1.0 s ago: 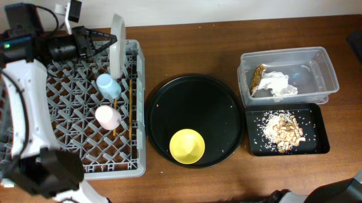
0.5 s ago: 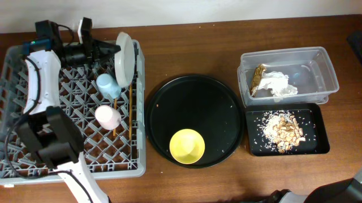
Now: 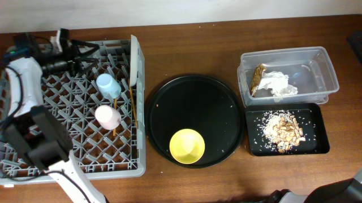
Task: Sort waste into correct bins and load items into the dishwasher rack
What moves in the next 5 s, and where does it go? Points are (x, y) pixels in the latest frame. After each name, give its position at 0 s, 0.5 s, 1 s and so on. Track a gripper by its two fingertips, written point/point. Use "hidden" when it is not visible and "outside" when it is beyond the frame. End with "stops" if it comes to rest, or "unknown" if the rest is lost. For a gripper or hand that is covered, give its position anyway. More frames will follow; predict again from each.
yellow bowl: (187, 146) (187, 146) (159, 133) (131, 120) (104, 97) (91, 55) (95, 59) (92, 68) stops
robot's left gripper: (101, 59)/(101, 46) (198, 147)/(209, 154) (196, 147)/(203, 150) (201, 157)/(201, 157) (101, 91)/(101, 91) (86, 51)/(86, 51) (76, 59)/(73, 52) (115, 61)/(135, 50) (107, 70)/(136, 65) stops
robot's right gripper: (352, 33)/(348, 37) (352, 33)/(348, 37) (352, 33)/(348, 37) (352, 33)/(348, 37) (352, 33)/(348, 37) (353, 33)/(348, 37) (353, 33)/(348, 37) (353, 33)/(348, 37) (255, 52)/(249, 42) (313, 81)/(330, 87) (263, 117)/(284, 123)

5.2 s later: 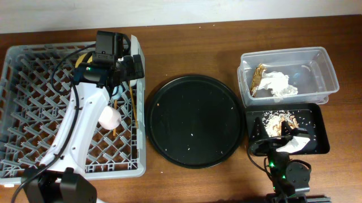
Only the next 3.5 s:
robot's left gripper: (107, 70)/(136, 66) (107, 70)/(136, 66) (107, 70)/(136, 66) (71, 145)/(103, 134) (84, 134)/(113, 128) (86, 132)/(117, 129) stops

